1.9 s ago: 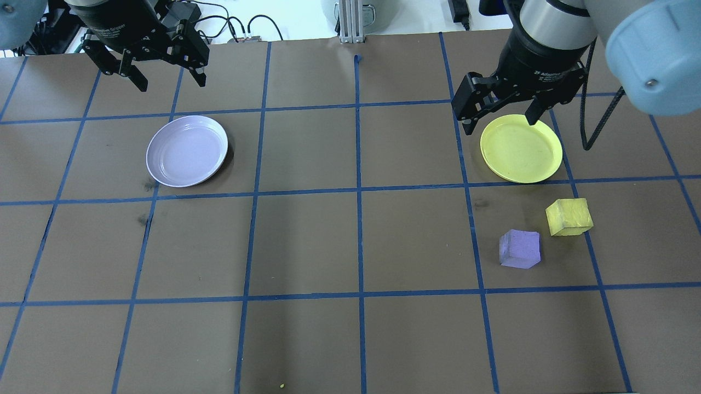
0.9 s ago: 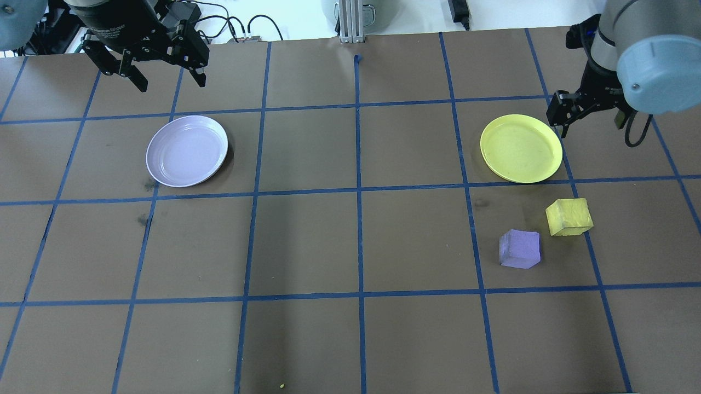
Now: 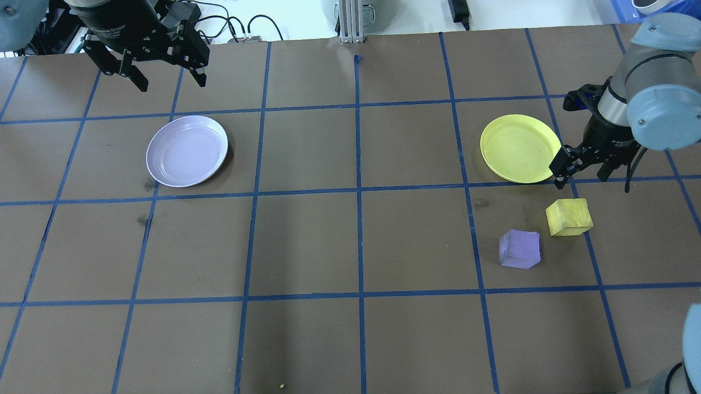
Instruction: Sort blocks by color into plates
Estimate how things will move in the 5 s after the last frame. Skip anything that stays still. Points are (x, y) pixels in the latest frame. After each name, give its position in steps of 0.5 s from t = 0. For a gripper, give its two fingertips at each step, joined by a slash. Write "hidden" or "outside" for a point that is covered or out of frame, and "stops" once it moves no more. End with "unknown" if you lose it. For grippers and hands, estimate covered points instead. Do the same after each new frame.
yellow block: (570, 217) (570, 217) (570, 217) (577, 210) (578, 176) (544, 127) (523, 136) (509, 147) stops
right gripper: (560, 187)/(602, 180) (556, 203)/(599, 197) (551, 215)/(590, 211) (564, 210)/(595, 202) (564, 177)/(597, 165) (532, 129)/(563, 116) (517, 139)/(552, 129) (511, 152)/(551, 146) (510, 188)/(557, 190) (502, 232)/(549, 236) (504, 232)/(542, 235)

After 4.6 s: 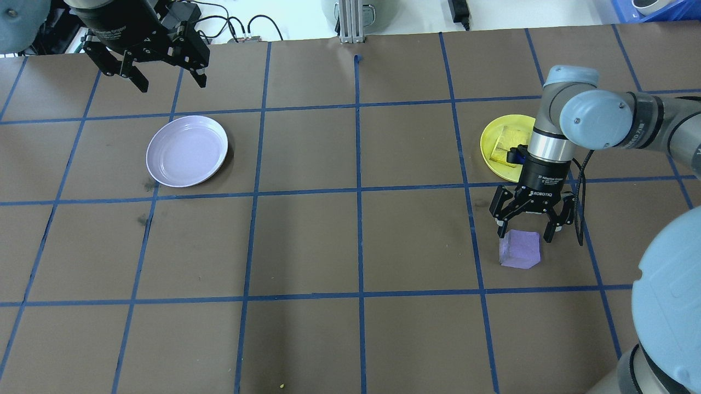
purple block: (520, 248) (518, 240) (507, 222) (442, 192) (344, 193) (294, 223) (292, 217) stops
left gripper: (145, 91)/(204, 86) (144, 90)/(203, 86) (143, 90)/(203, 85) (144, 91)/(203, 86) (145, 91)/(204, 86) (145, 92)/(204, 88) (146, 93)/(205, 89) (166, 109)/(221, 109) (188, 125)/(238, 130) (227, 144)/(271, 154) (262, 166)/(301, 183)
right gripper: (502, 236)/(548, 241) (504, 231)/(541, 234) (496, 215)/(527, 217) (432, 182)/(463, 187) (335, 182)/(361, 191) (284, 212)/(309, 224) (281, 196)/(325, 215) (370, 159)/(418, 167) (454, 123)/(507, 122) (477, 113)/(534, 110) (483, 109)/(542, 106)

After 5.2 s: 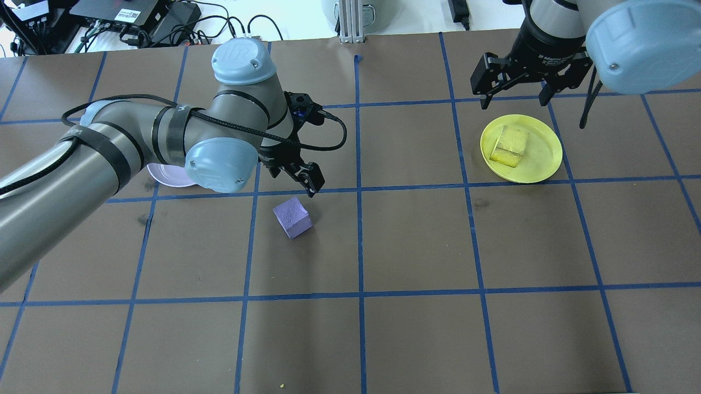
purple block: (292, 217) (292, 217) (292, 217) (292, 218) (292, 219) (292, 221) (292, 221) (283, 219) (257, 188) (194, 128) (140, 134)
left gripper: (274, 176)/(311, 196) (279, 193)/(313, 216) (281, 205)/(315, 229) (280, 207)/(313, 230) (282, 209)/(311, 231) (283, 211)/(308, 233) (283, 211)/(307, 234) (271, 206)/(291, 225) (243, 174)/(263, 190) (175, 114)/(202, 124) (120, 123)/(146, 129)

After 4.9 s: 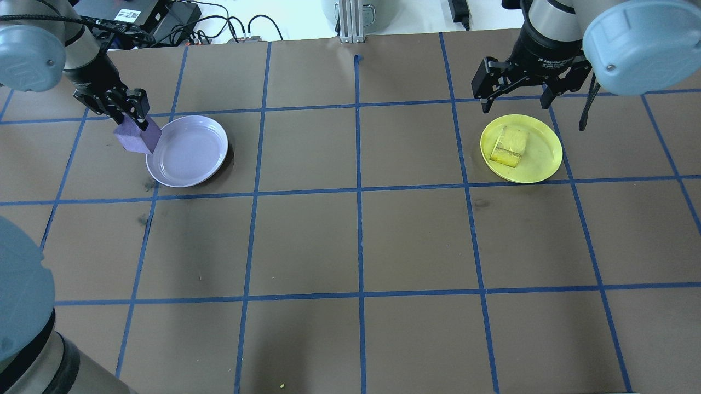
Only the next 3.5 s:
purple block: (138, 134) (152, 140) (167, 144) (180, 144) (183, 147) (180, 153) stops
left gripper: (118, 121)/(145, 128) (135, 130)/(160, 135) (150, 136)/(174, 139) (163, 136)/(187, 139) (161, 138)/(191, 136) (150, 127)/(191, 124) (159, 109)/(211, 108) (153, 102)/(214, 102)

